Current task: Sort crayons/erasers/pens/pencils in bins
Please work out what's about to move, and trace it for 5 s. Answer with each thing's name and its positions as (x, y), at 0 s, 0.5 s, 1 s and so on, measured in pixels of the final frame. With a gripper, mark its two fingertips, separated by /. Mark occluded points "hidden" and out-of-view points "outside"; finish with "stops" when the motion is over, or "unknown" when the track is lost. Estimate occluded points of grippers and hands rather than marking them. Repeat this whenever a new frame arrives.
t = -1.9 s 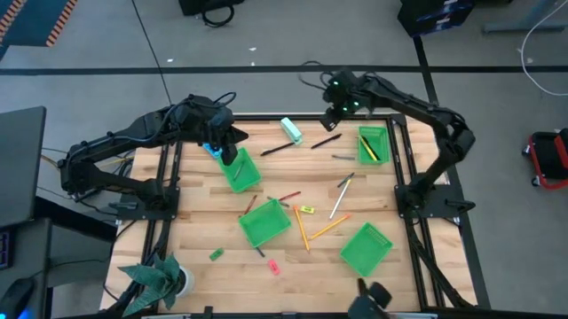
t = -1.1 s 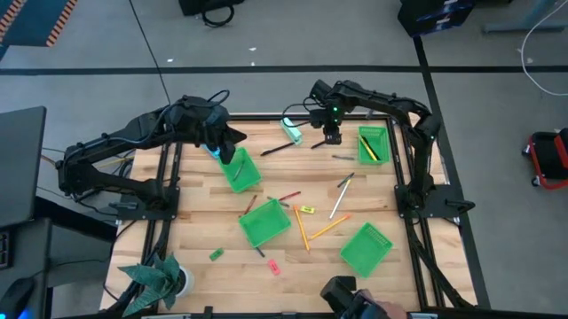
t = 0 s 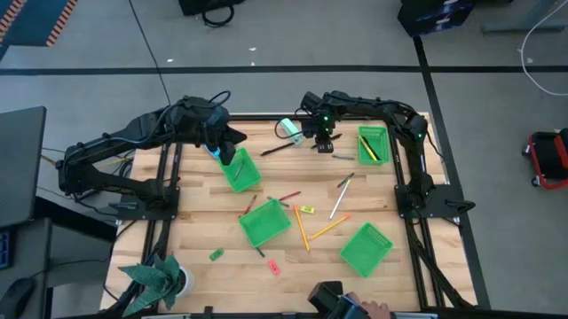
black pen: (326, 141) (326, 141) (328, 144) (330, 140) (357, 132) (373, 129) (371, 145) stops
robot's left gripper: (247, 136)/(247, 138) (246, 136)/(247, 138) (247, 137)/(247, 137) (247, 137)/(247, 137) (247, 131)/(247, 132) (247, 131)/(247, 133) (245, 129)/(246, 130) (246, 129)/(246, 130) (246, 129)/(247, 130) (248, 123)/(249, 125) (250, 121)/(251, 122)
robot's right gripper: (318, 146)/(317, 140) (320, 149)/(320, 144) (320, 148)/(320, 147) (321, 138)/(321, 137) (345, 122)/(346, 121) (365, 122)/(367, 122) (365, 136)/(366, 135) (365, 140)/(368, 139) (363, 136)/(368, 134) (346, 136)/(350, 133) (335, 148)/(338, 143)

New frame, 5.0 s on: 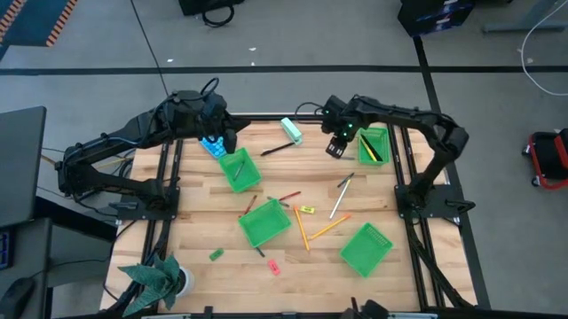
gray crayon: (343, 158) (343, 158) (343, 158) (343, 158) (343, 158) (342, 158) (319, 157) (289, 155) (260, 154) (253, 148) (252, 137)
robot's left gripper: (250, 121)/(251, 122) (250, 121)/(251, 123) (249, 122)/(250, 123) (250, 122)/(250, 123) (249, 123)/(250, 124) (249, 124)/(249, 124) (249, 124)/(249, 124) (245, 120)/(246, 121) (244, 118)/(245, 119) (239, 122)/(240, 123) (234, 124)/(242, 126)
robot's right gripper: (335, 148)/(338, 143) (336, 155)/(339, 148) (336, 159)/(338, 152) (337, 158)/(340, 153) (338, 157)/(338, 156) (337, 155)/(337, 154) (315, 151)/(316, 150) (275, 145)/(275, 145) (253, 141)/(254, 141) (250, 140)/(251, 140) (254, 122)/(254, 122)

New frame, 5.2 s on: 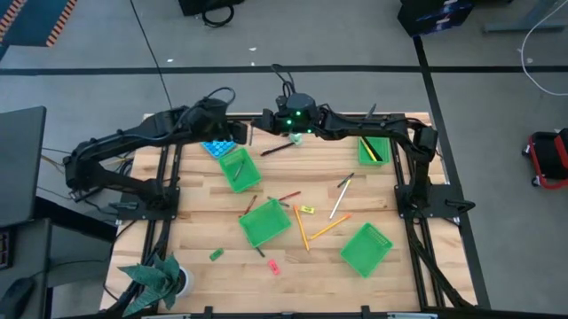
gray crayon: (251, 134) (251, 132) (251, 130) (250, 131) (248, 132) hidden hidden hidden hidden (250, 169) (250, 169)
robot's left gripper: (237, 125)/(248, 128) (244, 130)/(257, 133) (247, 134)/(260, 137) (248, 133)/(258, 136) (253, 136)/(255, 137) (248, 142)/(250, 142) (234, 147)/(236, 148) (235, 164)/(238, 164) (239, 167)/(239, 167) (244, 151)/(245, 152) (233, 140)/(234, 141)
robot's right gripper: (252, 123)/(253, 124) (252, 121)/(253, 121) (251, 117)/(252, 118) (249, 122)/(249, 123) (248, 123)/(249, 123) (249, 130)/(251, 131) (256, 130)/(259, 130) (260, 137)/(262, 137) (261, 141)/(263, 142) (268, 151)/(270, 150) (270, 130)/(272, 128)

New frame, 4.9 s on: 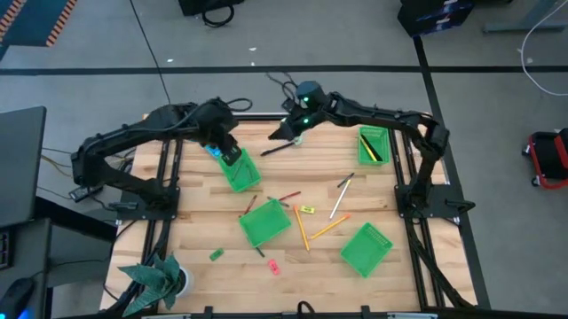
robot's left gripper: (236, 142)/(237, 143) (226, 135)/(227, 136) (219, 131)/(221, 132) (243, 132)/(245, 134) (265, 138)/(270, 144) (267, 144)/(273, 151) (260, 145)/(265, 152) (261, 146)/(266, 153) (262, 148)/(265, 155) (261, 155)/(264, 162) (265, 149)/(268, 157)
robot's right gripper: (269, 137)/(271, 135) (267, 130)/(270, 127) (268, 132)/(271, 129) (287, 129)/(290, 125) (311, 130)/(314, 125) (314, 131)/(316, 125) (314, 128)/(317, 122) stops

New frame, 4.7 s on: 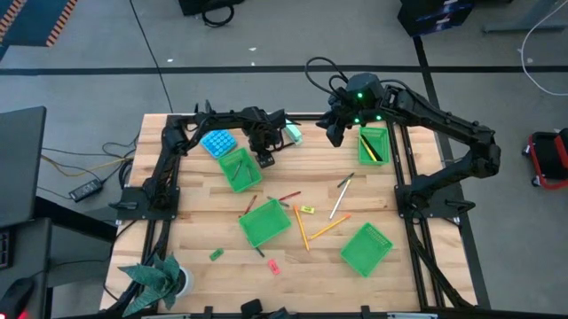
black pen: (278, 149) (278, 149) (278, 149) (278, 149) (279, 148) (284, 150) (291, 159) (296, 169) stops
robot's left gripper: (261, 155)/(264, 162) (267, 147)/(269, 155) (266, 151)/(269, 158) (266, 151)/(268, 156) (267, 155)/(268, 156) (270, 158)/(271, 159) (278, 148)/(278, 148) (290, 150)/(292, 152) (291, 165)/(298, 171) (287, 170)/(294, 176) (287, 169)/(294, 176)
robot's right gripper: (316, 125)/(319, 120) (316, 125)/(319, 120) (316, 125)/(319, 120) (316, 125)/(319, 119) (316, 124)/(319, 119) (319, 122)/(322, 117) (338, 108)/(341, 103) (326, 117)/(328, 114) (339, 129)/(341, 125) (353, 125)/(356, 121) (354, 124)/(357, 120)

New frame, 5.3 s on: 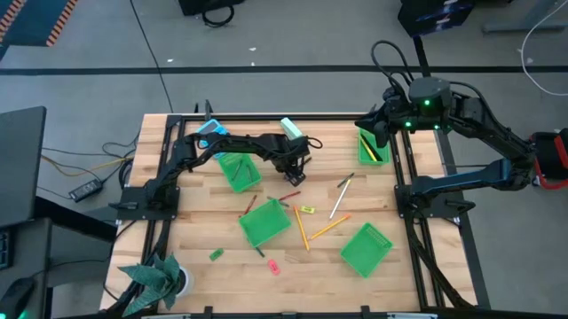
black pen: (298, 167) (297, 167) (297, 166) (297, 165) (301, 156) (316, 133) (329, 115) (330, 115) (329, 115) (330, 117) (355, 123)
robot's left gripper: (286, 170)/(291, 176) (286, 170)/(289, 175) (287, 173)/(288, 174) (288, 173)/(289, 174) (293, 162)/(293, 162) (314, 133)/(315, 133) (324, 126)/(324, 126) (325, 126)/(325, 126) (325, 126)/(325, 126) (325, 128)/(326, 129) (308, 127)/(312, 130)
robot's right gripper: (354, 124)/(357, 120) (356, 126)/(359, 122) (356, 126)/(359, 122) (356, 126)/(359, 122) (358, 126)/(362, 123) (350, 118)/(355, 117) (330, 117)/(337, 115) (323, 117)/(331, 115) (325, 115)/(327, 114) (326, 116)/(327, 116) (352, 125)/(354, 124)

